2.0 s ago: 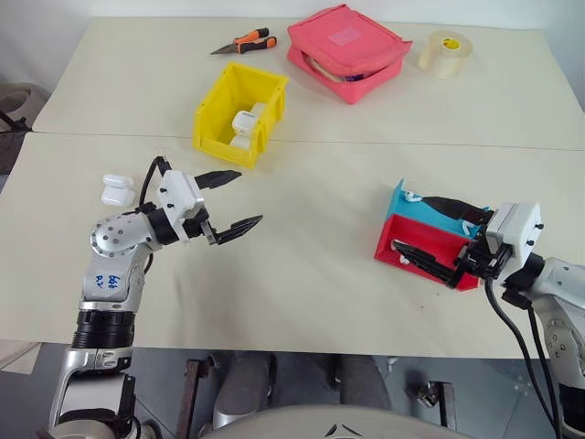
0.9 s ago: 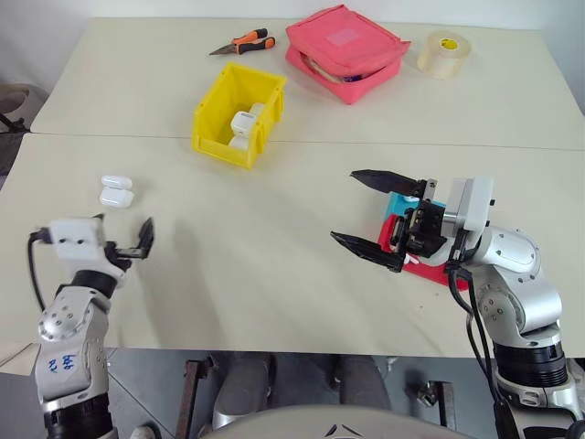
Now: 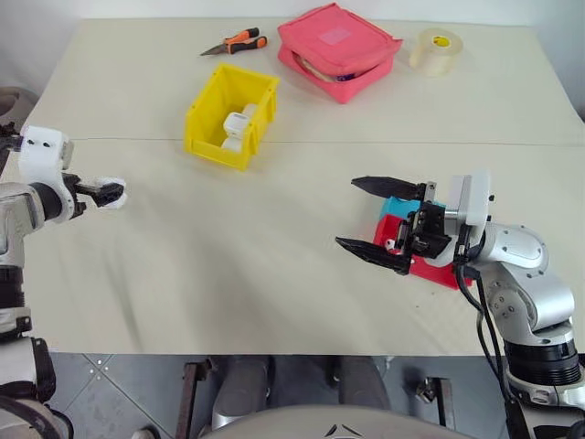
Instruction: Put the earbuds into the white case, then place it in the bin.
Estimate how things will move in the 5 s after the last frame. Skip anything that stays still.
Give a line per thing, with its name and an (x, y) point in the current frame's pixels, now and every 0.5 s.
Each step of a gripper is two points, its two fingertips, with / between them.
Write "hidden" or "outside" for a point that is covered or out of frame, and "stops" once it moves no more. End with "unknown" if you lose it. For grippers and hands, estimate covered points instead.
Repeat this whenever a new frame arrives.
white earbud case: (116, 191) (116, 191) (116, 191) (116, 191) (139, 191) (177, 191) (306, 209) (357, 226) stops
left gripper: (102, 186)/(123, 188) (106, 193)/(135, 202) (107, 196)/(135, 207) (111, 196)/(137, 207) (135, 193)/(161, 205) (170, 189)/(198, 206) (296, 197)/(321, 235) (350, 208)/(368, 259) stops
right gripper: (351, 181)/(335, 239) (351, 179)/(333, 236) (350, 178)/(332, 235) (349, 177)/(330, 234) (351, 180)/(333, 236) (356, 183)/(339, 240) (442, 204)/(411, 255) (491, 265)/(456, 305) (428, 237)/(402, 276) (416, 251)/(402, 278) (409, 252)/(400, 273)

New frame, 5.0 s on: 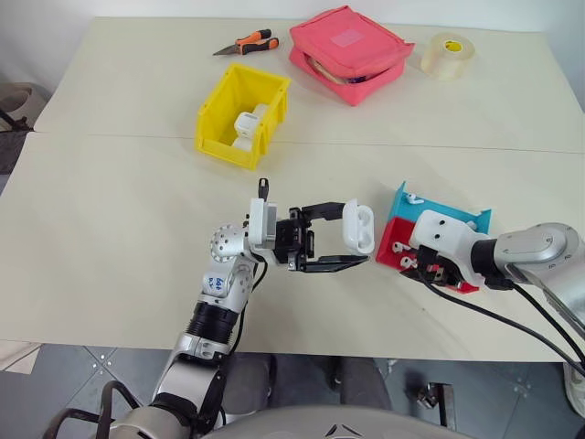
white earbud case: (358, 226) (358, 226) (357, 227) (356, 226) (355, 225) (352, 224) (351, 223) (351, 223) (347, 220) (339, 215) (330, 220)
white earbud: (409, 260) (407, 262) (405, 254) (399, 213) (399, 182) (380, 189) (371, 189) (363, 196) (356, 202) (346, 205) (336, 210)
left gripper: (351, 208)/(369, 258) (351, 208)/(369, 258) (350, 208)/(368, 259) (350, 206)/(366, 259) (349, 206)/(363, 257) (345, 205)/(360, 256) (344, 205)/(360, 256) (344, 204)/(360, 255) (339, 202)/(356, 252) (331, 198)/(349, 247) (323, 202)/(339, 249)
right gripper: (409, 252)/(400, 273) (404, 255)/(398, 267) (401, 247)/(396, 259) (395, 204)/(387, 217) (396, 171)/(385, 185) (378, 179)/(368, 191) (368, 179)/(359, 191) (361, 186)/(352, 199) (357, 191)/(345, 212) (380, 197)/(359, 235) (458, 218)/(427, 261)

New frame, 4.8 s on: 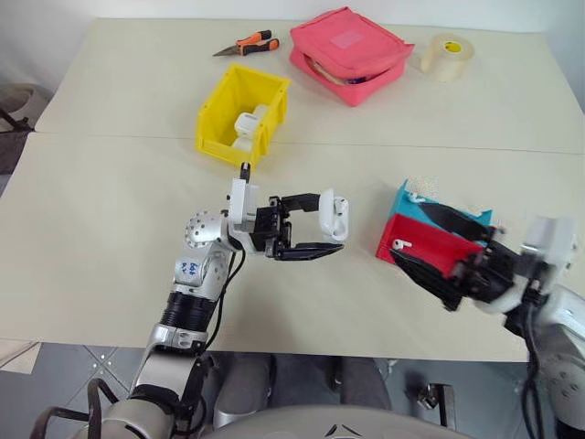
white earbud case: (334, 216) (324, 226) (330, 224) (334, 221) (332, 218) (331, 217) (333, 215) (334, 214) (333, 213) (336, 216) (346, 215)
white earbud: (340, 206) (330, 216) (335, 214) (338, 211) (336, 208) (336, 207) (337, 205) (338, 204) (338, 203) (341, 206) (352, 205)
white earbud: (414, 198) (414, 198) (414, 198) (414, 198) (413, 199) (410, 204) (408, 207) (407, 207) (407, 206) (414, 214) (415, 164)
left gripper: (326, 198)/(344, 246) (317, 207)/(333, 254) (323, 206)/(340, 252) (327, 204)/(345, 249) (325, 202)/(344, 245) (324, 201)/(343, 244) (326, 200)/(345, 243) (326, 198)/(346, 241) (326, 198)/(345, 241) (329, 200)/(348, 243) (339, 198)/(356, 244)
right gripper: (419, 204)/(390, 250) (517, 240)/(481, 277) (466, 191)/(442, 229) (428, 172)/(413, 213) (419, 174)/(407, 213) (414, 185)/(405, 222) (406, 191)/(402, 224) (402, 194)/(401, 218) (399, 199)/(400, 213) (409, 208)/(409, 219) (415, 156)/(406, 169)

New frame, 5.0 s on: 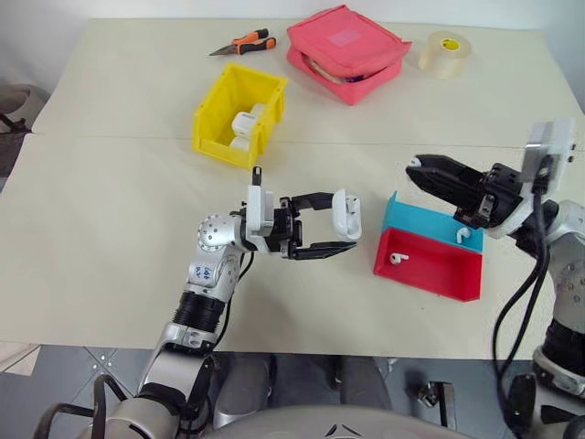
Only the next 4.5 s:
white earbud case: (346, 215) (345, 204) (345, 200) (343, 198) (337, 207) (329, 223) (323, 226) (272, 182) (234, 117) (238, 104)
white earbud: (352, 205) (351, 194) (351, 190) (350, 187) hidden hidden hidden hidden hidden hidden
white earbud: (415, 164) (382, 181) (361, 196) (352, 203) hidden hidden hidden hidden hidden hidden
left gripper: (339, 198)/(356, 244) (337, 188)/(356, 233) (337, 185)/(357, 229) (336, 183)/(355, 227) (332, 191)/(346, 232) (328, 206)/(335, 243) (322, 208)/(328, 245) (264, 171)/(284, 198) (221, 116)/(251, 127) (218, 92)/(254, 102)
right gripper: (415, 156)/(406, 169) (382, 175)/(375, 187) (360, 189)/(354, 201) (355, 194)/(348, 210) (348, 205)/(341, 220) (334, 222)/(331, 231) (353, 229)/(350, 235) (410, 201)/(388, 229) (429, 183)/(393, 225) (423, 183)/(385, 224)

